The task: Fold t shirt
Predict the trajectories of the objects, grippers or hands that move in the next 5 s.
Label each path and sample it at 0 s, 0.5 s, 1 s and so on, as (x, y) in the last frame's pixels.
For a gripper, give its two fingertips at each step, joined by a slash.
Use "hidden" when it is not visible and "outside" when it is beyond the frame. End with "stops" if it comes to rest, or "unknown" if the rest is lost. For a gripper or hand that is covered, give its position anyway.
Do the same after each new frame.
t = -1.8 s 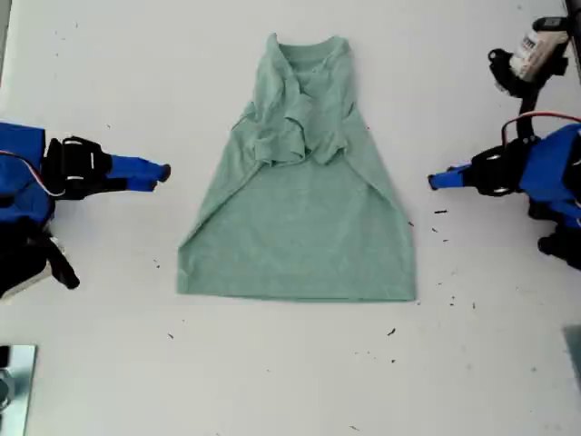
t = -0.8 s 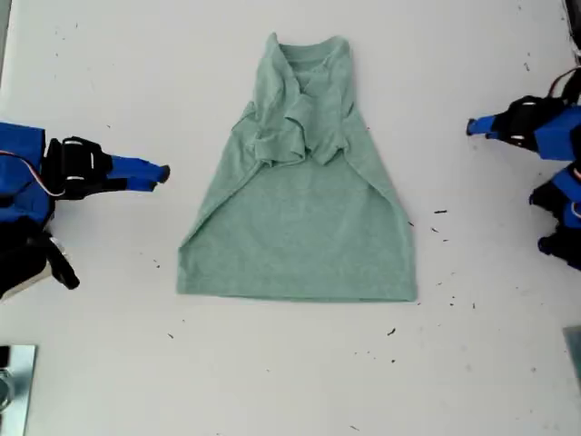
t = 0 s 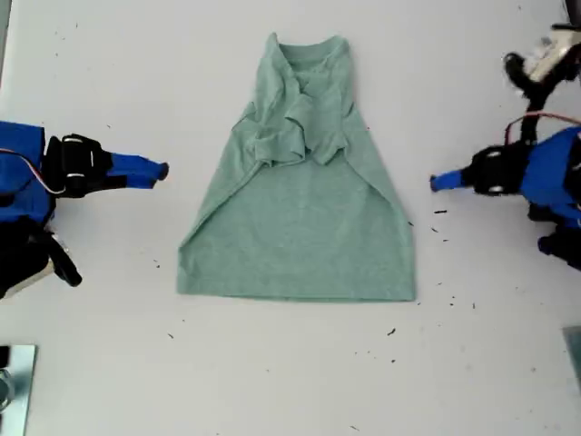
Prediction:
green t-shirt: (301, 198) (301, 198) (301, 198) (301, 198) (304, 198) (318, 202) (324, 205) (312, 203) stops
robot's left gripper: (159, 184)/(164, 180) (157, 197)/(157, 197) (157, 197)/(157, 197) (157, 197)/(157, 197) (157, 200)/(157, 200) (157, 201)/(157, 201) (157, 201)/(157, 201) (157, 201)/(157, 201) (157, 201)/(157, 201) (156, 206)/(156, 206) (127, 237)/(128, 237)
robot's right gripper: (448, 179)/(439, 179) (457, 205)/(454, 204) (436, 230)/(433, 231) (443, 240)/(399, 251) (423, 253)/(404, 257) (444, 246)/(442, 247) (420, 248)/(418, 248) (346, 262)/(311, 273) (425, 212)/(407, 219) (452, 217)/(449, 218) (450, 215)/(447, 215)

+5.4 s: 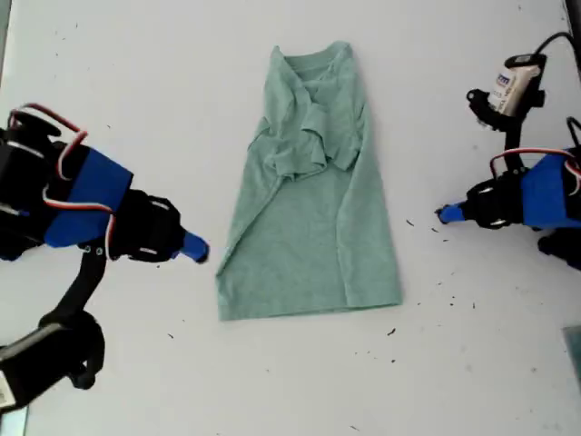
green t-shirt: (312, 203) (312, 203) (305, 202) (296, 201) (294, 199) (299, 196) stops
robot's left gripper: (185, 254)/(196, 256) (198, 260)/(231, 267) (219, 274)/(243, 278) (208, 264)/(209, 264) (294, 276)/(298, 277) (257, 239)/(282, 245) (144, 231)/(144, 231) (141, 231)/(141, 231) (228, 295)/(230, 296) (243, 284)/(274, 300) (248, 284)/(269, 296)
robot's right gripper: (446, 213)/(444, 214) (445, 213)/(443, 213) (448, 218)/(445, 219) (445, 218)/(443, 219) (446, 218)/(443, 219) (446, 218)/(444, 219) (446, 218)/(444, 219) (450, 216)/(447, 217) (354, 259)/(350, 261) (354, 277)/(318, 289) (353, 300)/(330, 307)

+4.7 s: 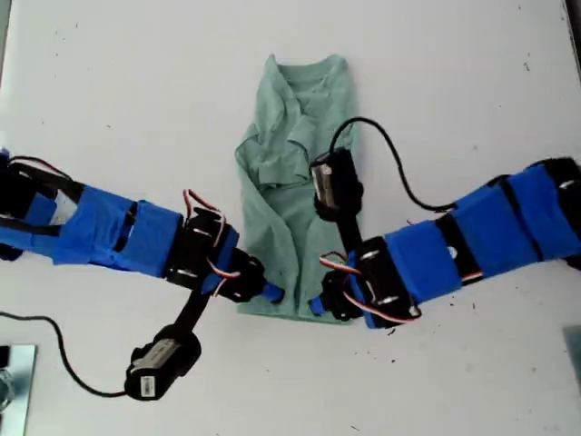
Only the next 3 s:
green t-shirt: (300, 195) (300, 194) (285, 221) (280, 201) (276, 140) (267, 147) (267, 147)
robot's left gripper: (244, 283)/(274, 298) (258, 292)/(260, 293) (257, 374)/(257, 375) (280, 211)/(281, 212) (232, 94)/(264, 88) (171, 121)/(190, 111) (160, 176)/(167, 171)
robot's right gripper: (356, 291)/(322, 301) (349, 302)/(345, 303) (337, 341)/(335, 343) (308, 181)/(305, 182) (341, 75)/(307, 80) (438, 125)/(419, 124) (447, 179)/(427, 175)

